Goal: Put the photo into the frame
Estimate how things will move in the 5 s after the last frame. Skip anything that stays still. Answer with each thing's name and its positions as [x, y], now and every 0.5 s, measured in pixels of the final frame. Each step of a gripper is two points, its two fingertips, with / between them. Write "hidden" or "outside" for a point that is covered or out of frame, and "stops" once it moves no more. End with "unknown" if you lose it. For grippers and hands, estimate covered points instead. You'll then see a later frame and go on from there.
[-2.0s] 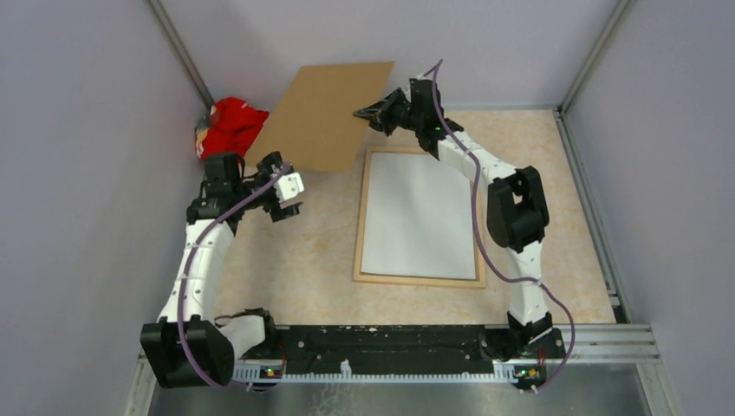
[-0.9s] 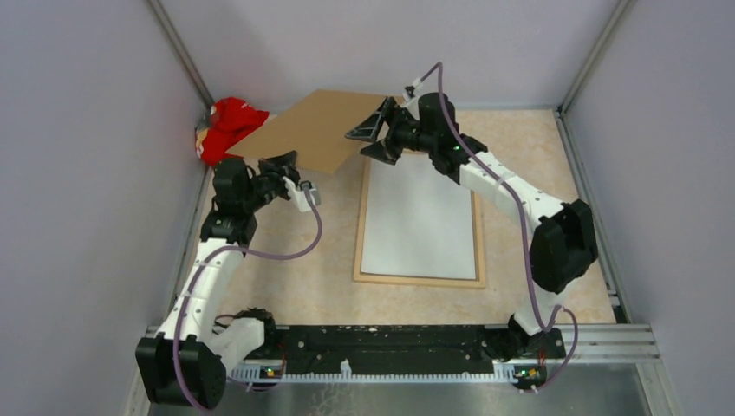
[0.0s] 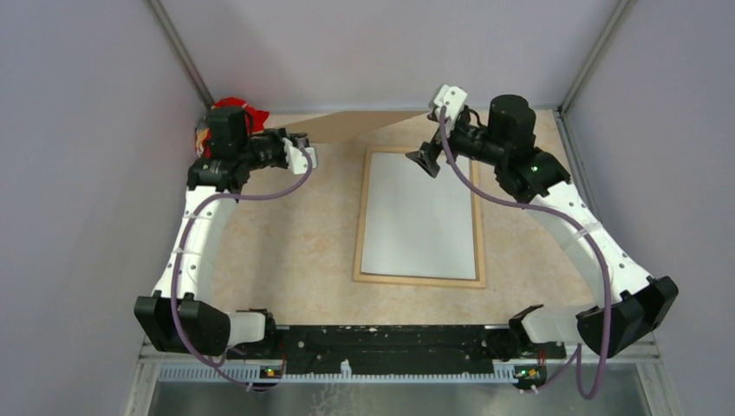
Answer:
brown backing board: [341, 126] [344, 137] [340, 148] [332, 133] [323, 113] [364, 126] [416, 151] [424, 170] [423, 188] [421, 206] [421, 205]
robot's left gripper: [306, 136]/[306, 136] [309, 148]/[309, 148] [307, 156]/[307, 156] [302, 135]/[306, 148] [266, 63]/[299, 103] [233, 22]/[280, 57] [277, 68]/[307, 95] [305, 159]/[325, 174] [313, 170]/[332, 181] stops
robot's right gripper: [407, 152]/[427, 117] [389, 177]/[397, 138] [381, 172]/[386, 143] [370, 146]/[370, 146] [361, 129]/[361, 129] [388, 87]/[389, 86] [439, 122]/[439, 122] [454, 169]/[454, 170] [455, 175]/[455, 175] [452, 182]/[452, 182] [451, 181]/[451, 182]

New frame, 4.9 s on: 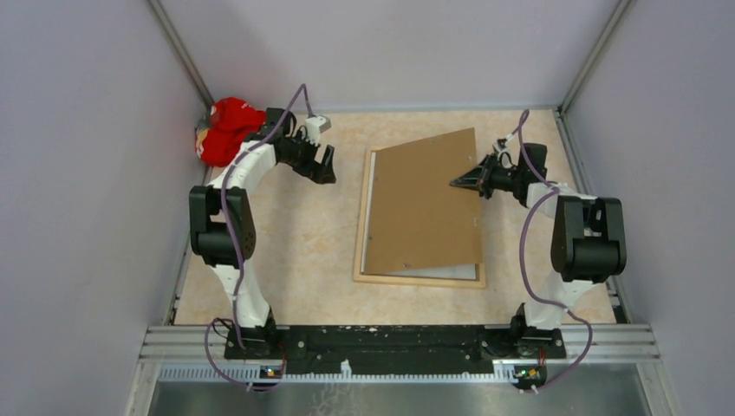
robot's left gripper: [316, 169]/[335, 180] [319, 172]/[339, 184] [320, 172]/[340, 185] [320, 173]/[339, 186] [334, 182]/[349, 194] [335, 186]/[350, 198] [334, 188]/[348, 201] [333, 188]/[349, 201] [333, 187]/[349, 200] [340, 191]/[352, 202] [351, 208]/[357, 213]
robot's right gripper: [451, 183]/[451, 183] [451, 178]/[451, 178] [450, 184]/[450, 184] [449, 188]/[449, 188] [446, 190]/[446, 190] [435, 185]/[453, 200] [433, 197]/[460, 206] [435, 191]/[465, 196] [443, 194]/[475, 196] [413, 212]/[432, 213] [370, 231]/[384, 227]

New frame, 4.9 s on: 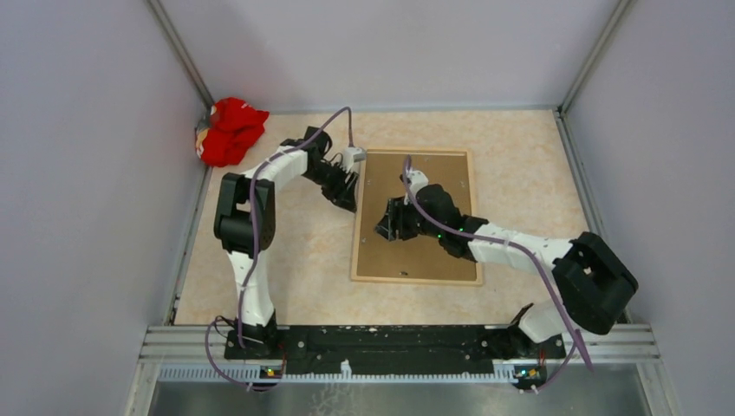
robot's right gripper: [375, 228]/[389, 224] [362, 244]/[375, 237] [361, 250]/[372, 243] [370, 259]/[379, 253] [374, 256]/[380, 252] [381, 266]/[383, 264] [405, 284]/[405, 284] [406, 279]/[406, 279] [409, 278]/[410, 278] [410, 275]/[410, 275] [413, 268]/[414, 268]

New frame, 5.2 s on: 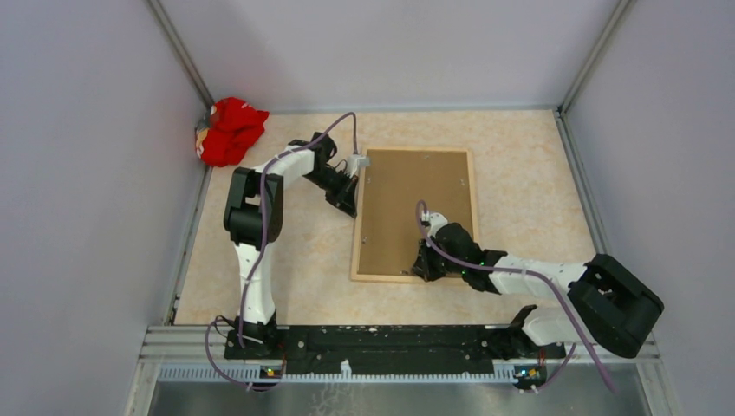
robot's left gripper: [356, 216]/[356, 216] [357, 216]/[357, 216] [357, 216]/[357, 216] [357, 216]/[357, 216] [357, 216]/[357, 216] [357, 216]/[357, 216] [357, 216]/[357, 216] [357, 216]/[357, 216] [357, 216]/[357, 216] [358, 194]/[359, 194] [361, 185]/[364, 185]
robot's right gripper: [412, 269]/[412, 268] [372, 251]/[382, 248] [357, 245]/[367, 242] [355, 242]/[364, 240] [351, 241]/[360, 239] [358, 233]/[367, 230] [359, 242]/[367, 240] [356, 239]/[363, 238] [356, 238]/[363, 237] [376, 170]/[387, 171] [372, 173]/[383, 174]

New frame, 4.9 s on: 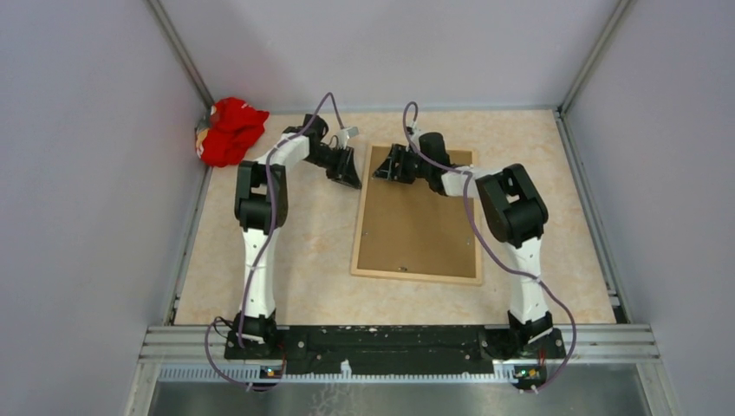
brown backing board: [419, 214] [419, 214] [419, 214] [419, 214] [419, 214] [419, 214] [422, 214] [422, 216] [401, 223] [395, 224] [395, 224]
wooden picture frame: [419, 214] [419, 214] [419, 214] [419, 214] [419, 214] [419, 214] [422, 214] [422, 216] [401, 223] [395, 224] [395, 224]
robot's left gripper: [359, 186]/[362, 186] [363, 187]/[364, 187] [363, 187]/[363, 187] [363, 188]/[363, 188] [363, 188]/[363, 188] [355, 196]/[357, 196] [354, 219]/[355, 220] [365, 236]/[367, 238] [367, 265]/[372, 274] [334, 183]/[340, 191] [317, 187]/[320, 188]
robot's right gripper: [374, 174]/[385, 176] [370, 175]/[381, 177] [364, 176]/[374, 177] [361, 175]/[370, 177] [359, 174]/[368, 176] [394, 144]/[412, 151] [472, 156]/[494, 173] [432, 140]/[453, 154] [365, 146]/[387, 151] [406, 141]/[432, 150] [461, 215]/[488, 229]

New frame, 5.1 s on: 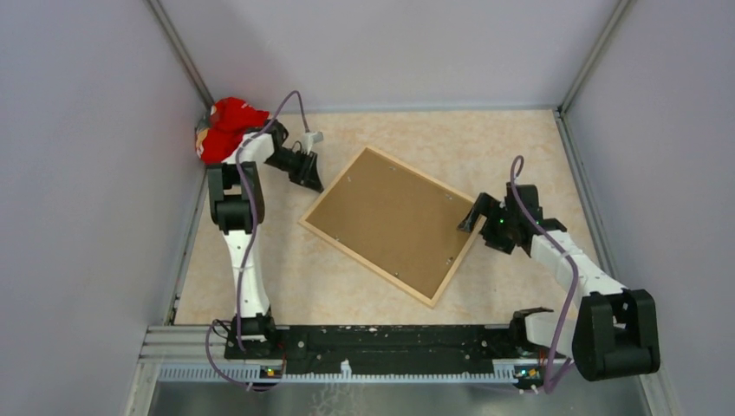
brown backing board: [395, 224] [403, 228] [412, 232] stops
wooden picture frame: [395, 224] [403, 228] [412, 232] stops
robot's left gripper: [320, 190]/[323, 190] [327, 218]/[328, 219] [329, 198]/[333, 200] [338, 209]/[339, 209] stops
robot's right gripper: [459, 227]/[486, 242] [464, 215]/[490, 231] [443, 187]/[468, 196] [364, 191]/[382, 192] [346, 200]/[361, 201] [341, 203]/[356, 205] [339, 205]/[352, 206] [337, 205]/[350, 207] [336, 203]/[349, 207] [335, 201]/[348, 206] [360, 181]/[378, 187]

